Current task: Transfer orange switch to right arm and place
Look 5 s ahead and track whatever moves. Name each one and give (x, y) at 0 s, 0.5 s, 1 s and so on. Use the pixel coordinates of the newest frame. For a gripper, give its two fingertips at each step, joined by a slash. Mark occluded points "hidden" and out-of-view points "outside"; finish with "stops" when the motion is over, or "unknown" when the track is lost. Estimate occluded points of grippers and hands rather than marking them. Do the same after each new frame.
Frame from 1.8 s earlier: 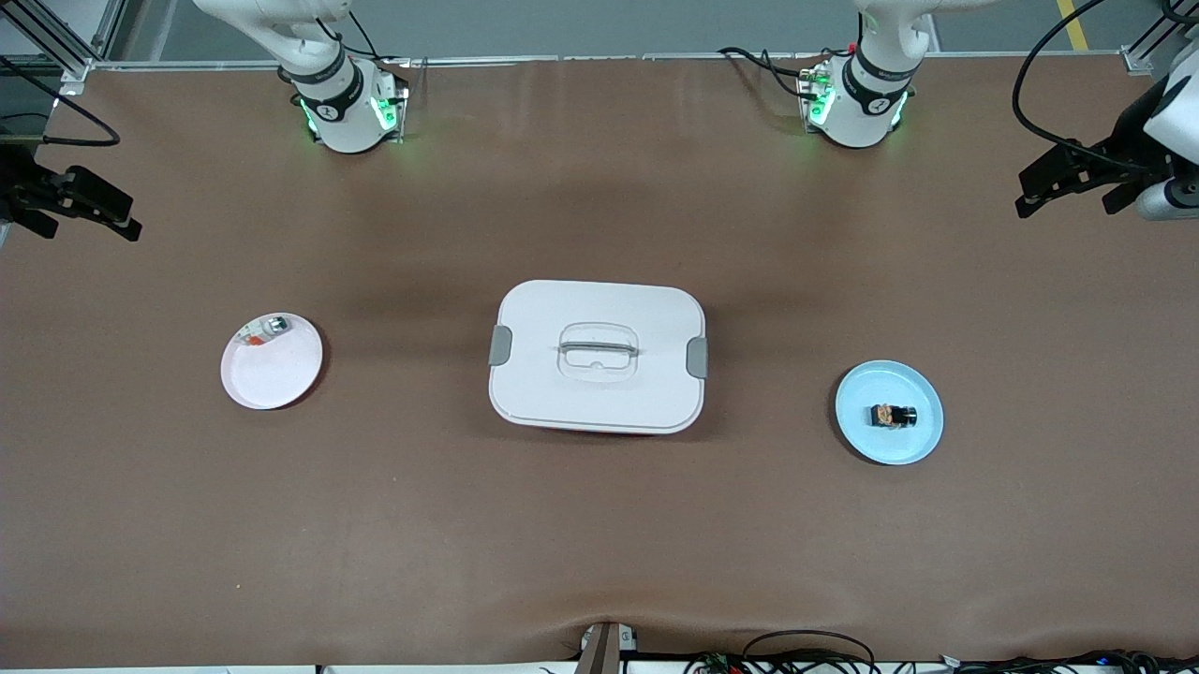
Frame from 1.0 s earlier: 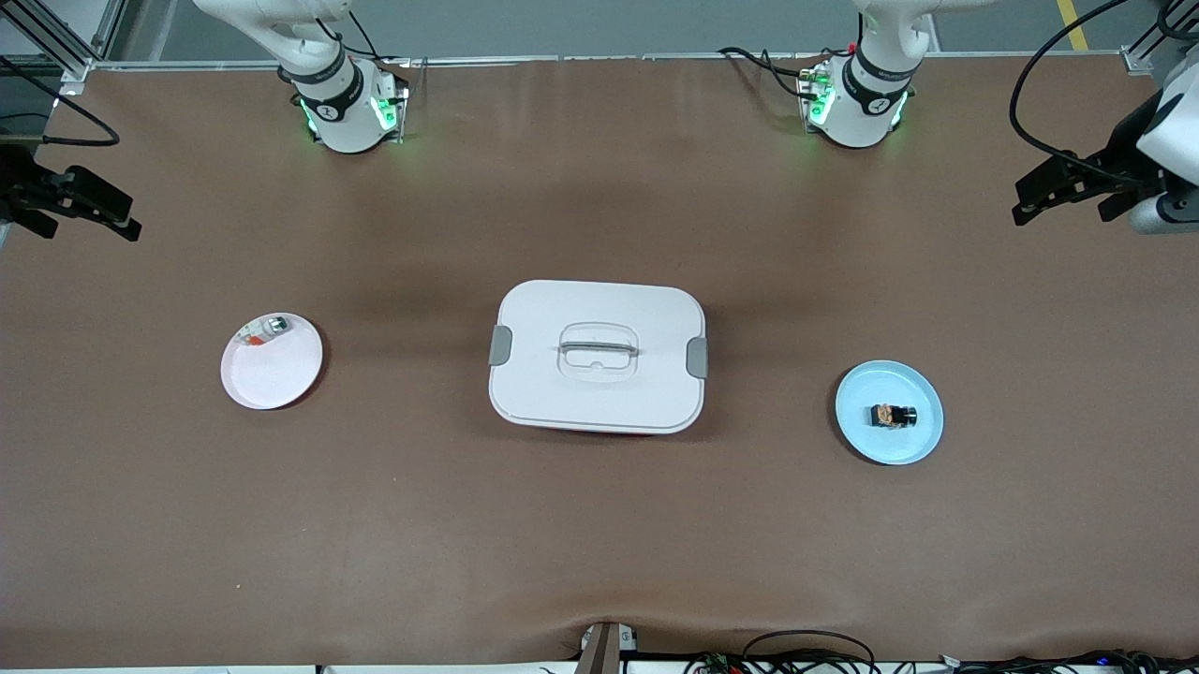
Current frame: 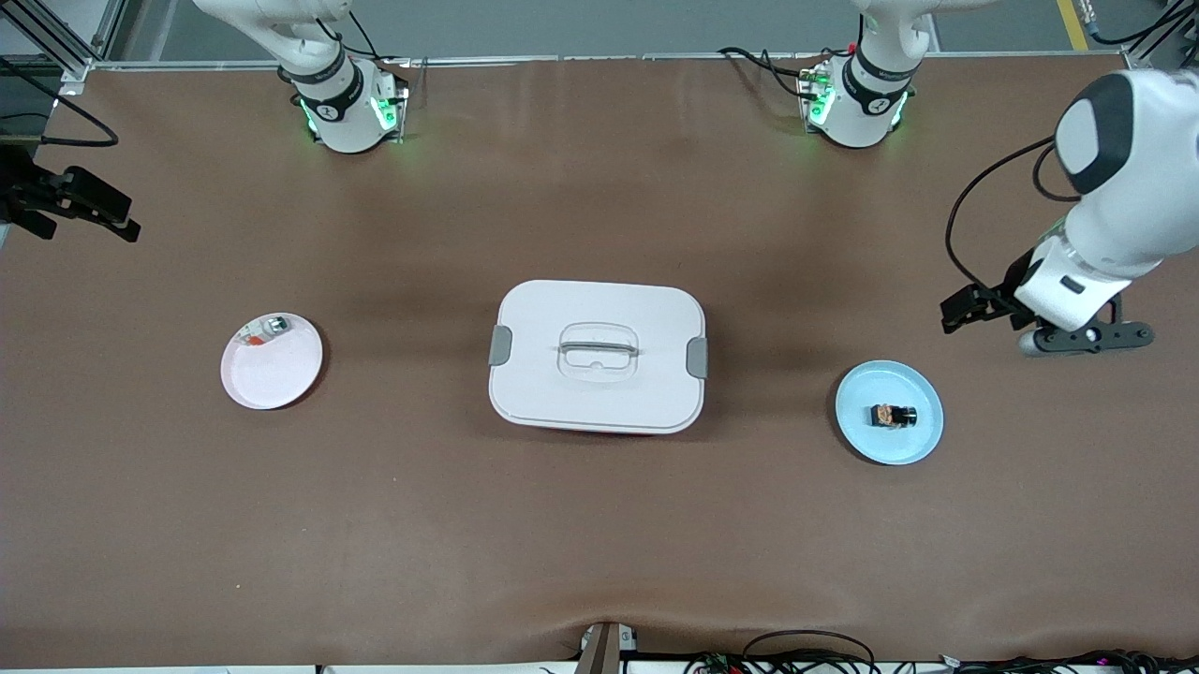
black and orange switch: (894, 416) (894, 416) (894, 416) (894, 416) (894, 416) (894, 416) (901, 412) (901, 396) (829, 375) (733, 355) (638, 337)
robot's left gripper: (948, 328)/(1011, 324) (926, 381)/(986, 380) (889, 414)/(942, 415) (878, 416)/(929, 420) (873, 416)/(922, 419) (870, 416)/(913, 420) (885, 421)/(924, 424) (887, 398)/(928, 399) (836, 377)/(877, 369) (740, 363)/(776, 344) (628, 345)/(657, 312)
robot's right gripper: (57, 232)/(134, 235) (56, 232)/(134, 234) (56, 232)/(134, 234) (51, 231)/(129, 233) (52, 231)/(131, 233) (55, 231)/(134, 233) (57, 232)/(136, 233) (63, 233)/(142, 233) (124, 209)/(199, 204) (212, 185)/(277, 172) (301, 170)/(351, 156)

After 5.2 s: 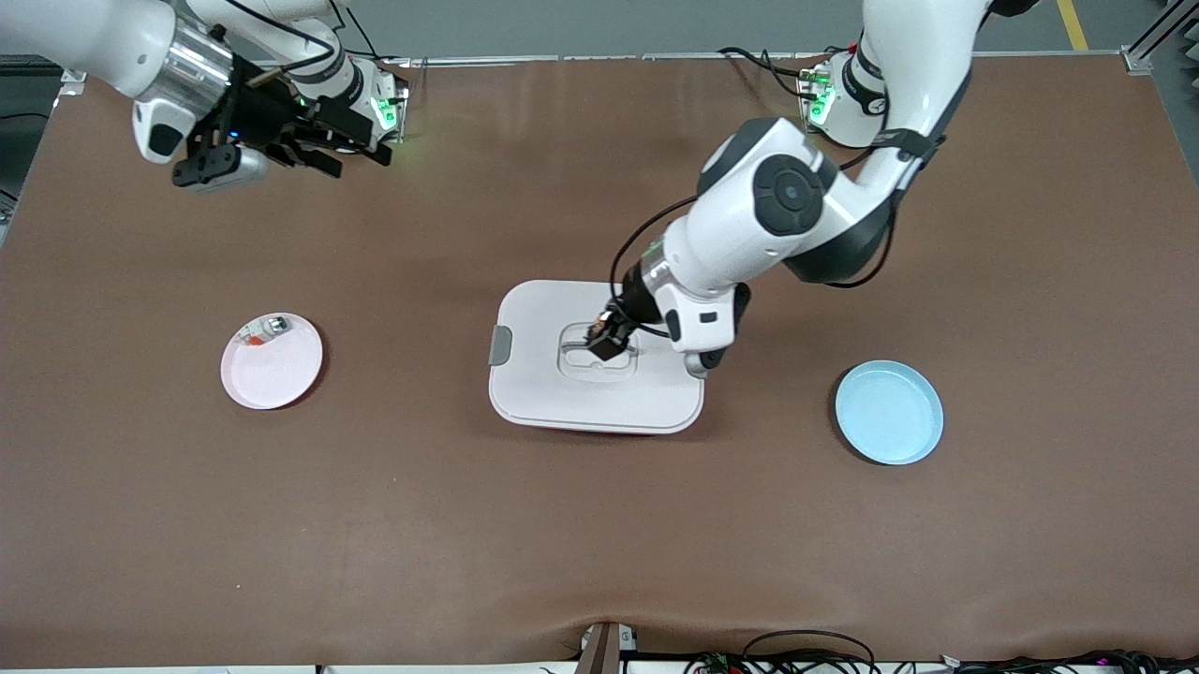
black and orange switch: (601, 335) (537, 319) (525, 311) (521, 308) (522, 306) (522, 304) (526, 302) (528, 303) (531, 306) stops
robot's left gripper: (589, 345)/(611, 309) (528, 333)/(544, 294) (516, 325)/(529, 284) (513, 322)/(526, 281) (510, 318)/(523, 277) (514, 317)/(527, 277) (519, 314)/(533, 274) (521, 315)/(534, 275) (528, 321)/(541, 280) stops
robot's right gripper: (345, 171)/(391, 160) (389, 201)/(424, 193) (424, 233)/(459, 229) (443, 258)/(478, 258) (476, 259)/(513, 257) (491, 270)/(528, 270) (508, 275)/(547, 274) (517, 279)/(549, 279) (537, 287)/(559, 288) stops

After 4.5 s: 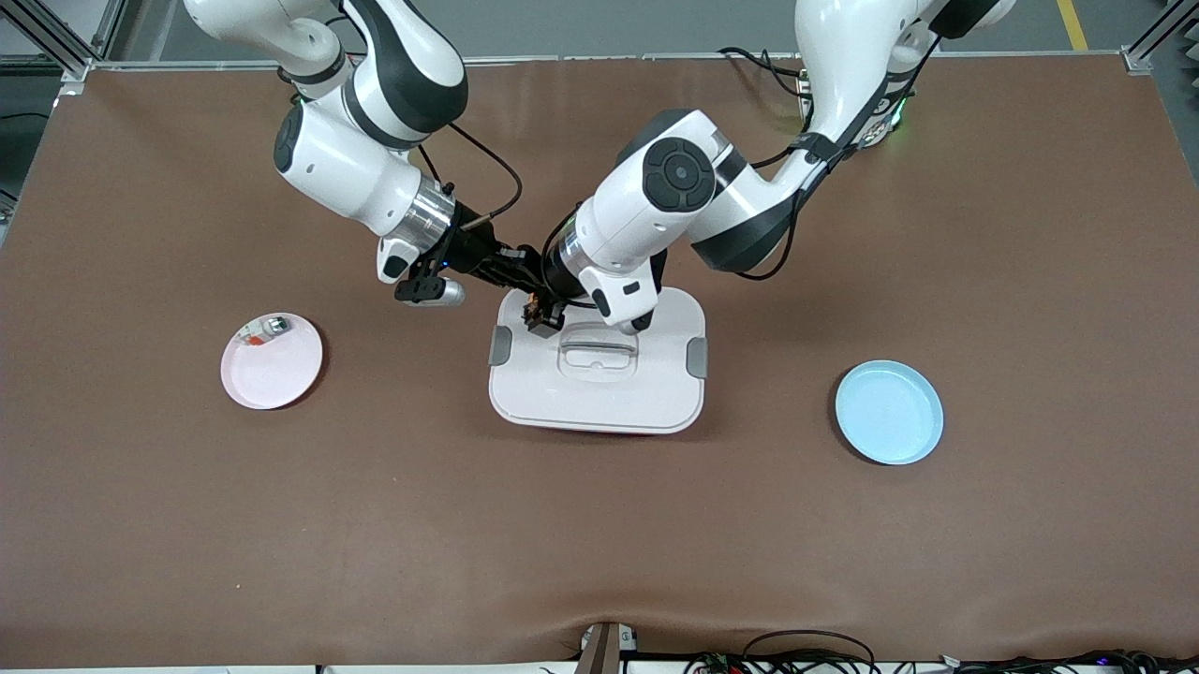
black and orange switch: (536, 311) (539, 312) (541, 313) (545, 309) (532, 299) (478, 285) (392, 253) (294, 249) (218, 282) (195, 321) (212, 343)
robot's left gripper: (530, 322)/(543, 281) (530, 322)/(543, 281) (527, 328)/(545, 273) (610, 370)/(633, 316) (730, 387)/(772, 341) (863, 378)/(915, 333) (973, 364)/(1042, 332) (1028, 332)/(1108, 308) (1055, 292)/(1139, 276) (1048, 258)/(1132, 246) (1035, 244)/(1116, 234)
robot's right gripper: (542, 293)/(558, 292) (542, 293)/(558, 292) (547, 295)/(564, 294) (549, 295)/(566, 293) (540, 283)/(559, 276) (471, 272)/(494, 263) (374, 237)/(400, 225) (266, 247)/(290, 226) (165, 285)/(185, 259) (165, 336)/(180, 311) (182, 356)/(195, 334)

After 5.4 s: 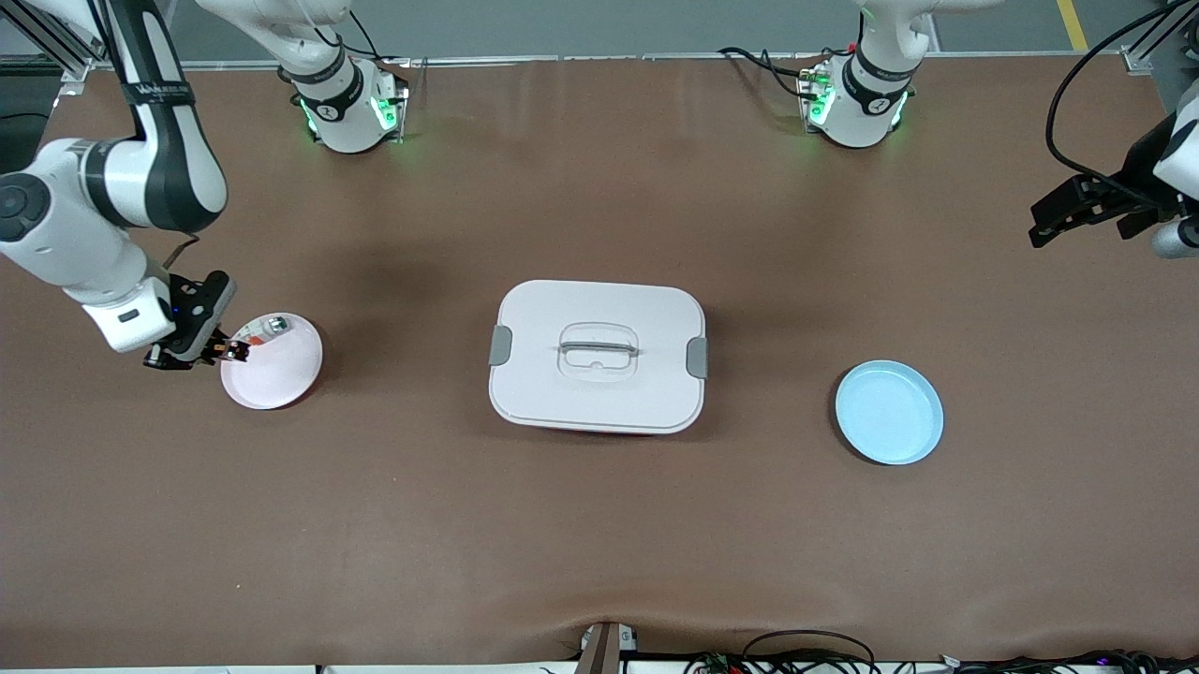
black and orange switch: (230, 350) (237, 353) (254, 365) (267, 372) stops
robot's right gripper: (206, 361)/(218, 340) (214, 363)/(225, 344) (235, 375)/(244, 356) (248, 383)/(257, 365) (257, 385)/(265, 367) (257, 386)/(265, 368) (246, 399)/(263, 366) (233, 413)/(255, 368) (226, 414)/(247, 368) (225, 392)/(261, 351) (217, 376)/(270, 359)

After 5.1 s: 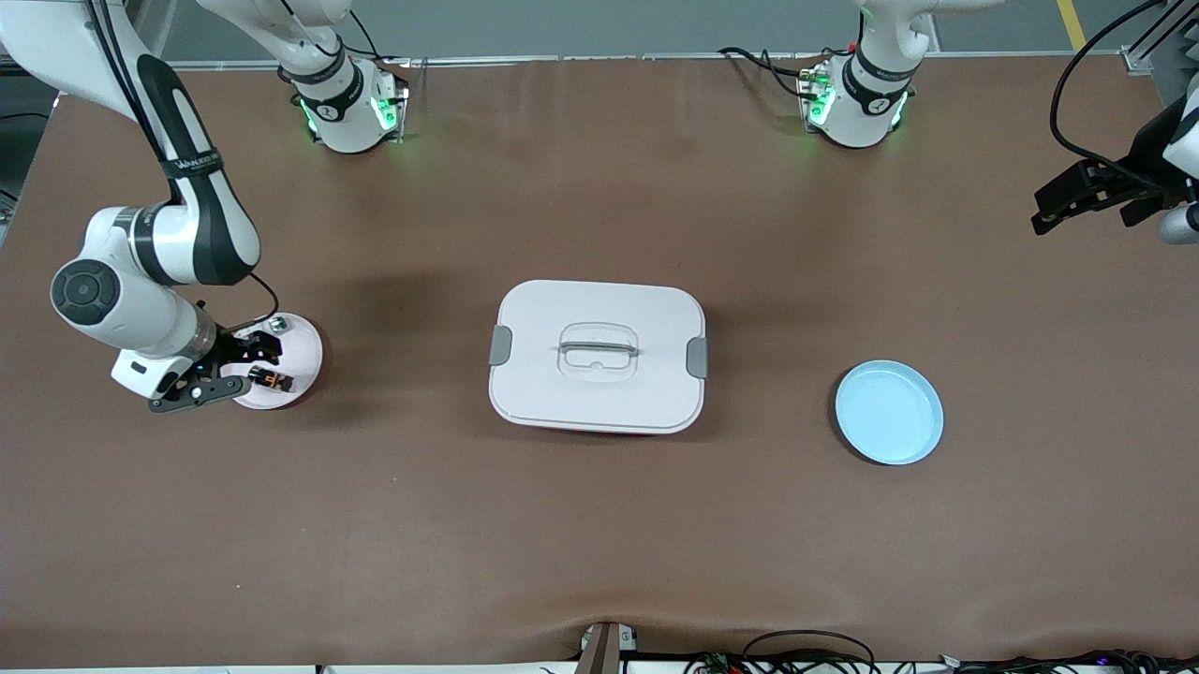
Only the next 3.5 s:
robot's left gripper: (1038, 228)/(1120, 220) (1036, 227)/(1118, 219) (1035, 223)/(1118, 216) (1036, 224)/(1118, 216) (1033, 223)/(1116, 217) (1032, 223)/(1115, 217) (1025, 222)/(1107, 217) (1004, 219)/(1086, 217)
robot's right gripper: (217, 374)/(271, 360) (192, 368)/(252, 362) (151, 349)/(221, 344) (116, 306)/(188, 303) (71, 272)/(147, 271) (48, 242)/(127, 240) (50, 239)/(129, 237) (38, 240)/(118, 239)

